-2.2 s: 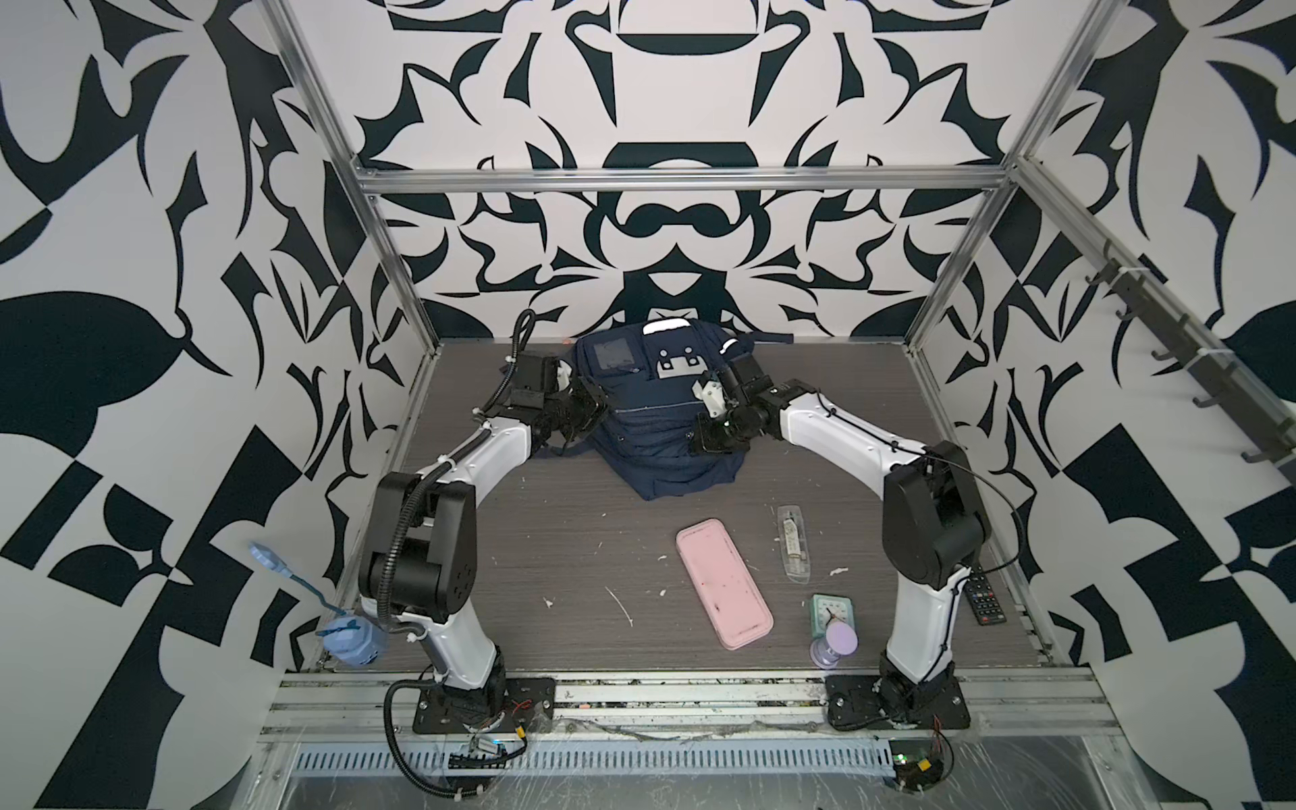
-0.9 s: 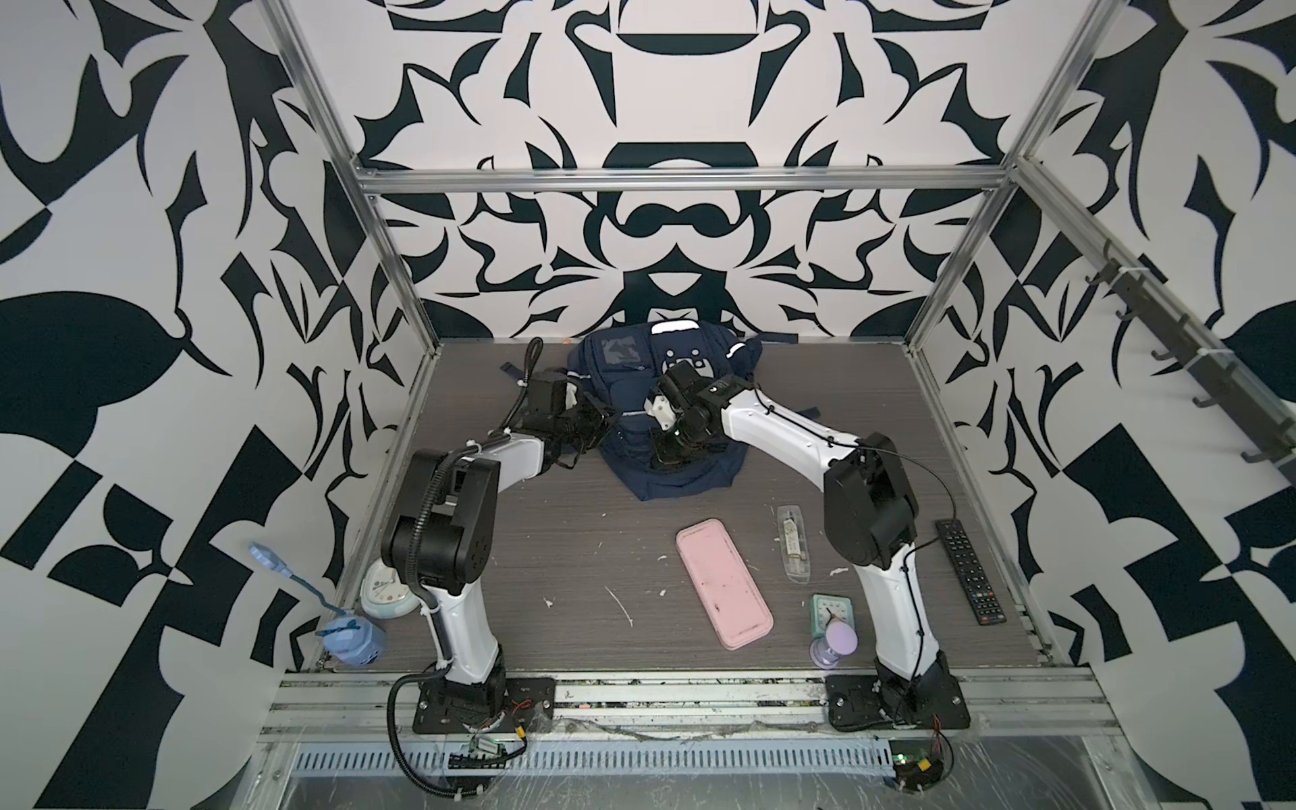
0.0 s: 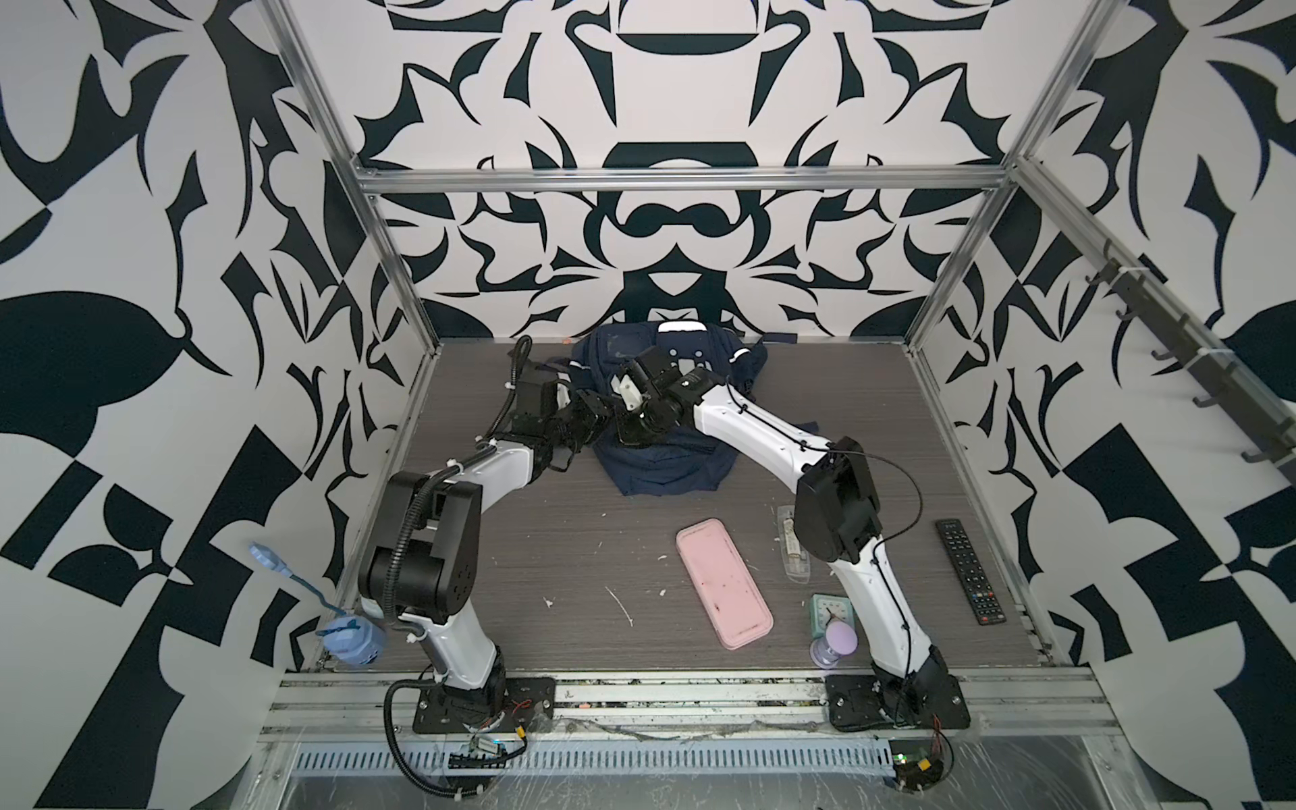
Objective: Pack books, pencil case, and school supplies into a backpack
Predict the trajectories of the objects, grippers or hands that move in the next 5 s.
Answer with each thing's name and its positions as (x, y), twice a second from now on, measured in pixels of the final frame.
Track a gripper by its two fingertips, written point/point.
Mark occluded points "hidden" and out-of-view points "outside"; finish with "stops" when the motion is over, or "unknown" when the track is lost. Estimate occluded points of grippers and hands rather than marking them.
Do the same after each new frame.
navy blue backpack: (666, 403) (668, 405) (676, 409) (674, 409) (674, 409) (676, 416) (665, 416) (656, 417) (640, 416) (625, 407) (630, 401)
left gripper: (605, 423)/(605, 413) (585, 417)/(585, 407) (591, 401)/(591, 393) (599, 391)/(599, 383) (601, 394)/(601, 386) (597, 409)/(597, 401) (584, 431)/(584, 423) (578, 440)/(578, 432) (573, 456)/(573, 447) (571, 471)/(571, 461) (565, 462)/(565, 452)
right gripper: (616, 431)/(620, 439) (636, 439)/(640, 448) (672, 454)/(676, 462) (672, 456)/(676, 464) (672, 456)/(676, 464) (663, 459)/(667, 467) (644, 456)/(648, 465) (624, 450)/(629, 457) (612, 446)/(618, 452) (623, 444)/(629, 451) (652, 433)/(658, 443)

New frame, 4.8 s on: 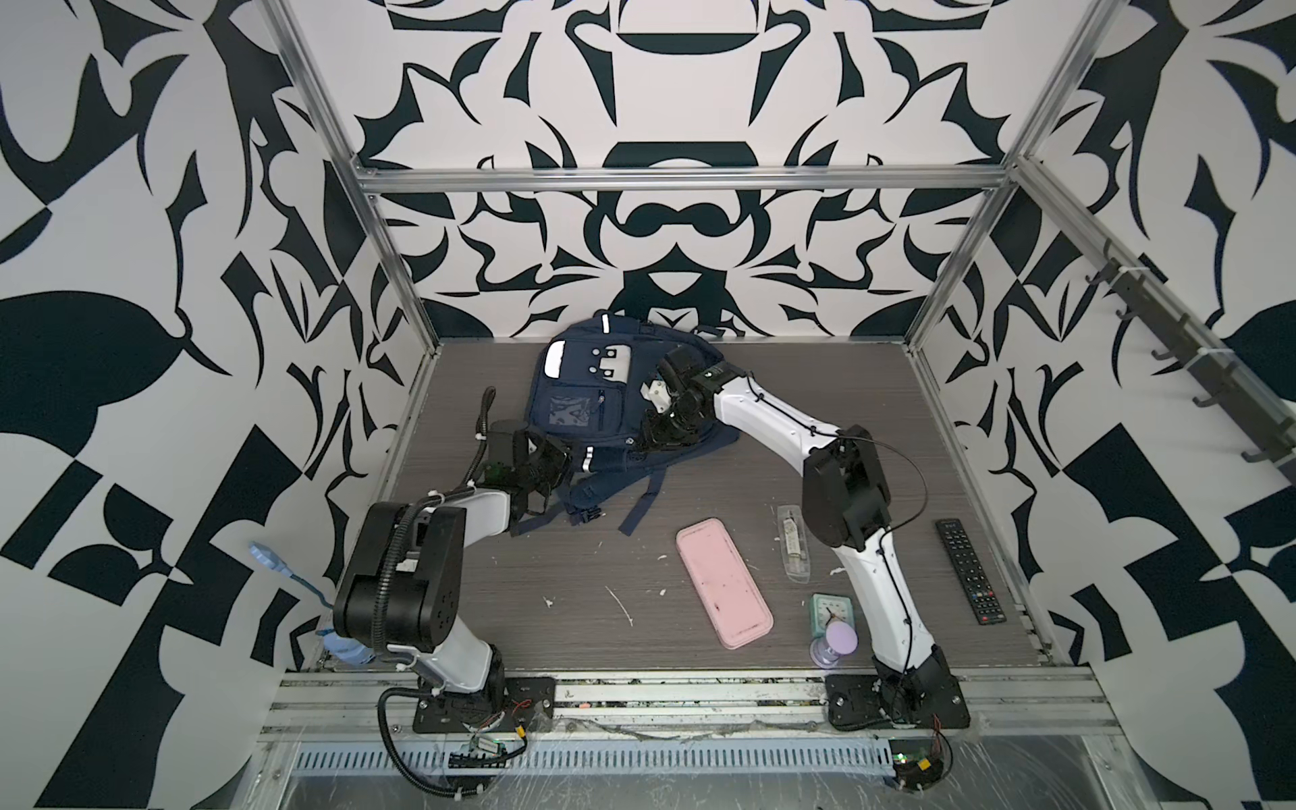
pink pencil case: (723, 583) (723, 583) (723, 583) (723, 583) (723, 583) (723, 583) (717, 584) (709, 584) (703, 583) stops
left gripper: (573, 468)/(573, 458) (561, 459)/(560, 448) (568, 448)/(565, 432) (605, 457)/(603, 437) (649, 516)/(653, 499) (674, 563)/(680, 550) (680, 581)/(689, 570) stops
right gripper: (638, 439)/(644, 448) (675, 451)/(683, 463) (708, 486)/(717, 501) (722, 524)/(729, 541) (722, 549)/(729, 563) (723, 563)/(729, 576) (717, 571)/(725, 582) (710, 572)/(720, 582) (705, 570)/(715, 581) stops

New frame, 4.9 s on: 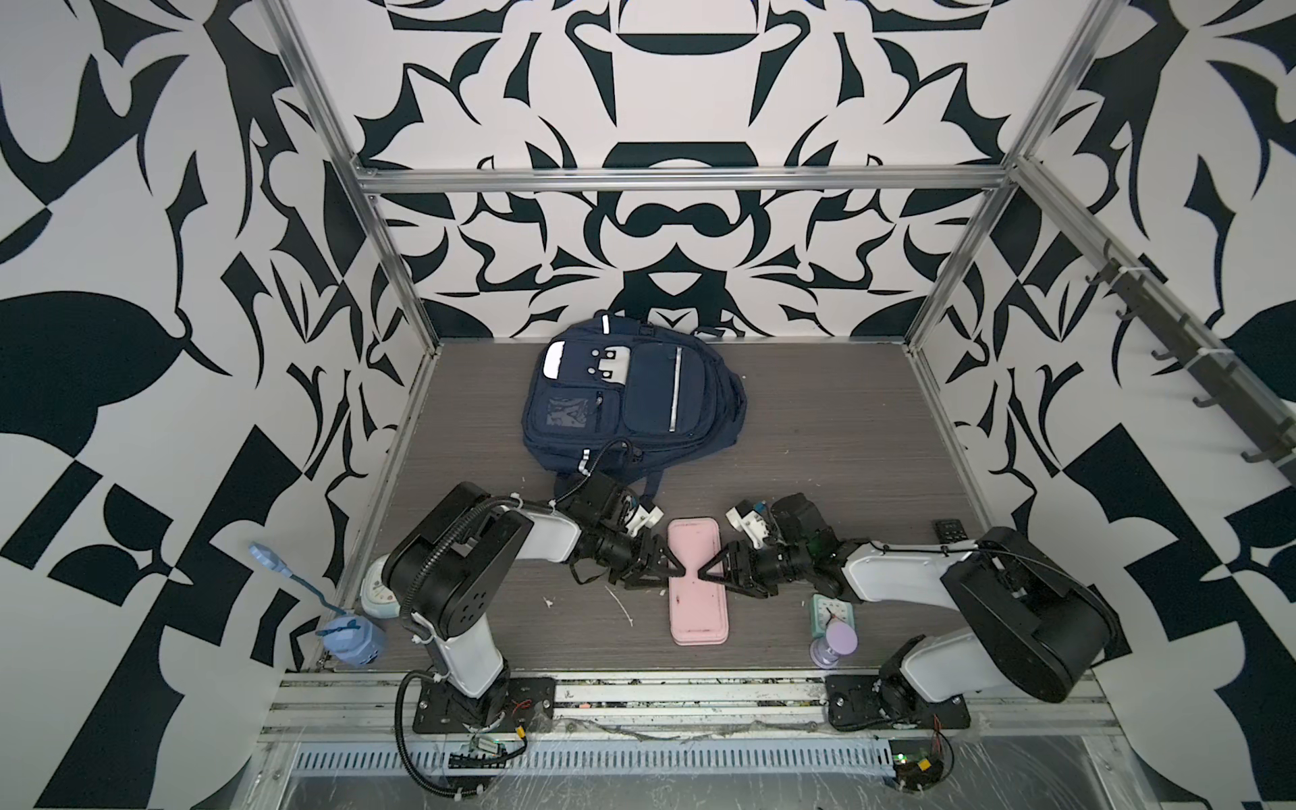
pink pencil case: (697, 581) (695, 575) (695, 573) (691, 571) (705, 559) (742, 485) (767, 454) (772, 450) (772, 456) stops
left gripper: (672, 581)/(684, 571) (670, 581)/(684, 569) (668, 581)/(686, 567) (666, 577)/(682, 563) (660, 545)/(676, 531) (674, 449)/(681, 434) (686, 421)/(692, 412) (707, 431)/(717, 421) (703, 437)/(713, 429) (707, 441)/(713, 435) (703, 416)/(709, 412)
right gripper: (699, 571)/(709, 579) (691, 563)/(703, 573) (682, 563)/(686, 571) (684, 563)/(688, 571) (697, 555)/(703, 563) (737, 479)/(743, 487) (761, 446)/(767, 456) (765, 443)/(772, 452) (767, 448)/(774, 458) stops

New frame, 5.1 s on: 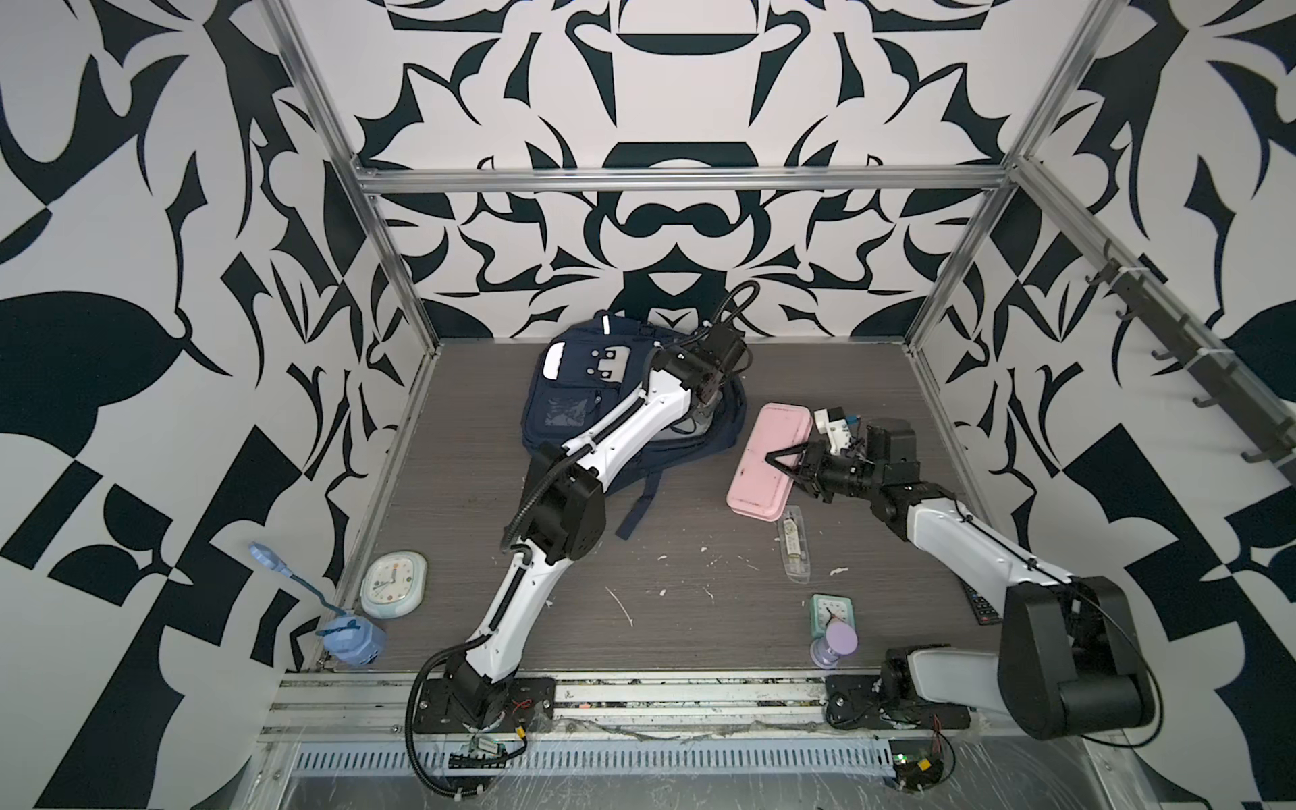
navy blue backpack: (630, 401) (628, 411) (629, 419) (631, 426) (632, 429) (631, 429) (630, 427) (630, 427) (630, 428) (632, 424) (634, 417)
pink pencil case: (770, 462) (747, 448) (707, 434) (666, 421) hidden hidden hidden hidden hidden hidden hidden
left gripper: (703, 411)/(709, 407) (672, 391)/(678, 387) (661, 395)/(667, 390) (650, 399)/(656, 394) (645, 400)/(651, 394) (643, 398)/(649, 392) (637, 395)/(643, 389) (636, 395)/(642, 389) (640, 395)/(646, 389) (659, 395)/(665, 389) (669, 404)/(676, 397)
right gripper: (763, 454)/(770, 464) (743, 439)/(749, 450) (709, 424)/(715, 434) (676, 409)/(680, 419) (653, 409)/(658, 419) (641, 416)/(646, 427) (640, 411)/(646, 425) (643, 408)/(652, 424) (649, 410)/(659, 426) (689, 424)/(699, 439) (708, 453)/(716, 471)

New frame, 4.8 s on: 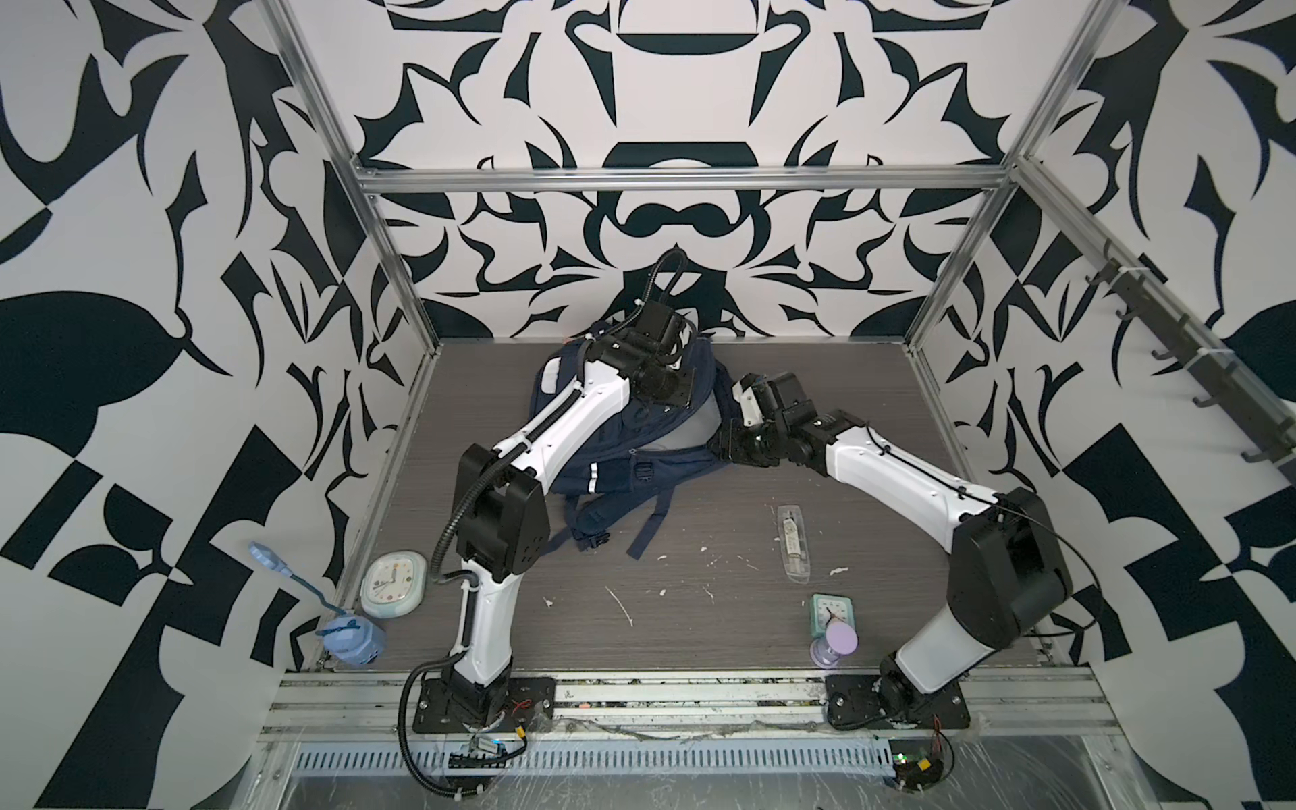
left gripper: (678, 395)/(684, 389) (656, 417)/(664, 409) (605, 464)/(610, 452) (591, 482)/(597, 466) (591, 481)/(599, 465) (595, 478)/(602, 464) (596, 477)/(601, 465) (593, 476)/(597, 466) (589, 471)/(593, 462) (577, 465)/(581, 457) (579, 460)/(583, 451)
right gripper: (727, 439)/(735, 458) (680, 474)/(688, 492) (650, 484)/(658, 502) (636, 473)/(644, 491) (632, 472)/(640, 490) (633, 473)/(640, 490) (636, 475)/(642, 490) (642, 480)/(648, 491) (660, 483)/(666, 493) (696, 485)/(702, 496) (684, 489)/(690, 499)

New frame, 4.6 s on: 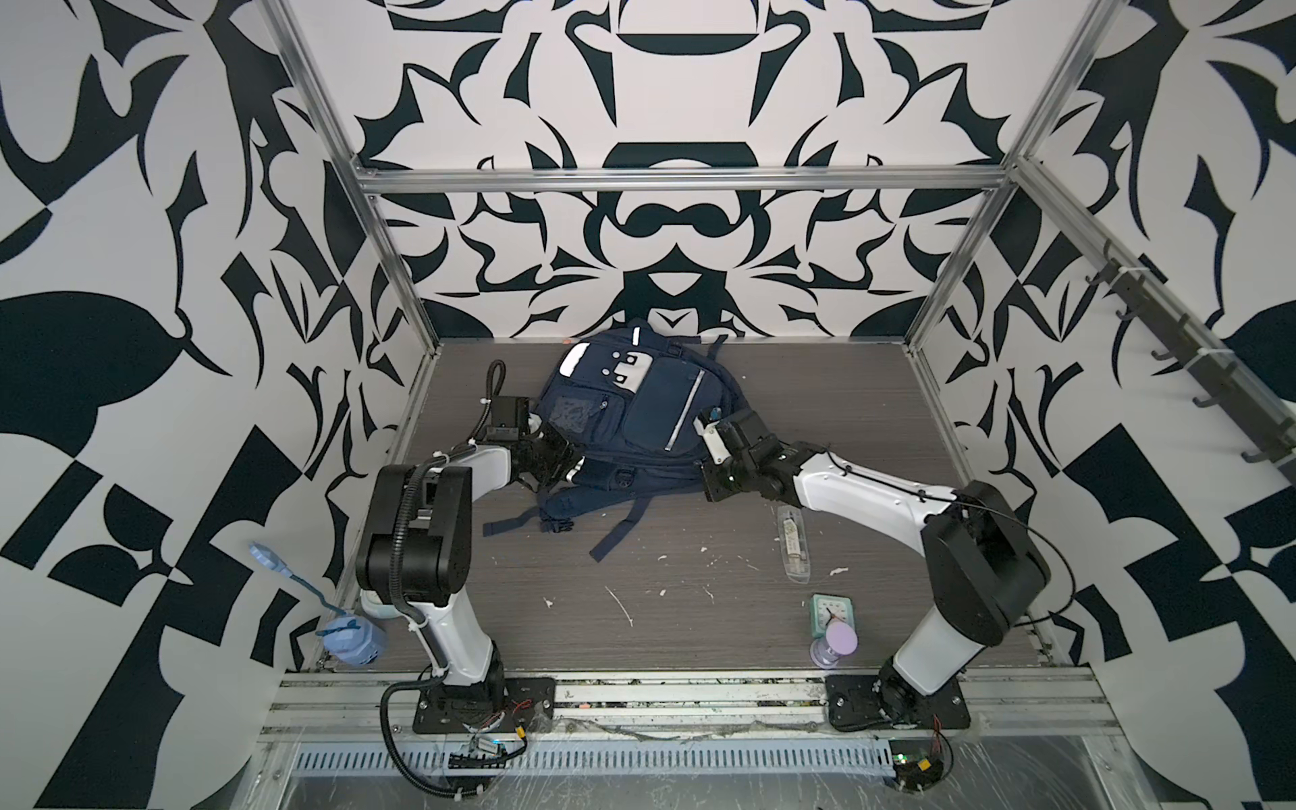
navy blue backpack: (634, 413) (640, 414) (646, 416) (652, 417) stops
left gripper: (575, 464)/(579, 456) (580, 459)/(584, 450) (586, 454)/(589, 445) (591, 450)/(593, 439) (595, 470)/(599, 460) (597, 470)/(601, 460) (591, 466)/(595, 458) (587, 456)/(591, 448) (589, 433)/(592, 423) (589, 441)/(593, 429) (614, 476)/(618, 460)
right gripper: (703, 486)/(709, 496) (680, 490)/(686, 500) (657, 494)/(663, 504) (634, 498)/(640, 508) (628, 496)/(634, 506) (628, 498)/(634, 508) (701, 492)/(707, 502) (699, 492)/(705, 502) (662, 499)/(668, 509) (644, 496)/(650, 506) (644, 496)/(650, 506)

